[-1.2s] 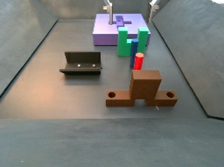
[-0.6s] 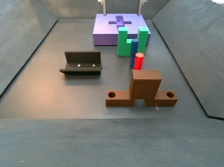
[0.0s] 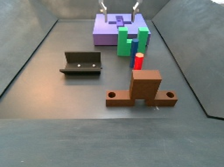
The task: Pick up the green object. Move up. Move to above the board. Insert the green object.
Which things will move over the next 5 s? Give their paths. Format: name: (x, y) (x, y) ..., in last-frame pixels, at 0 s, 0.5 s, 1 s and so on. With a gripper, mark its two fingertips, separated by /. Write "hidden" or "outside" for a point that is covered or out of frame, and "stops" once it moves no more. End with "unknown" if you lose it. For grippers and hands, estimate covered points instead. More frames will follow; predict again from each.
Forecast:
green U-shaped block: (132, 42) (132, 42) (132, 42) (132, 42) (132, 41) (133, 40) (131, 40) (130, 34) (132, 18) hidden hidden
gripper: (106, 20)/(131, 20) (108, 26)/(132, 26) (109, 31)/(132, 31) (110, 35)/(132, 35) (114, 36)/(128, 36) (118, 35)/(128, 35) (115, 33)/(126, 33) (114, 31)/(124, 31) (114, 17)/(125, 17) outside outside

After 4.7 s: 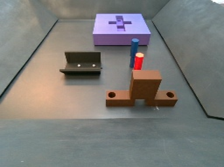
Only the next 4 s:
green U-shaped block: hidden hidden hidden hidden hidden hidden (121, 9) (121, 12) (121, 15)
gripper: outside outside outside outside outside outside (108, 1)/(116, 1) (108, 4)/(117, 4) (108, 10)/(116, 11)

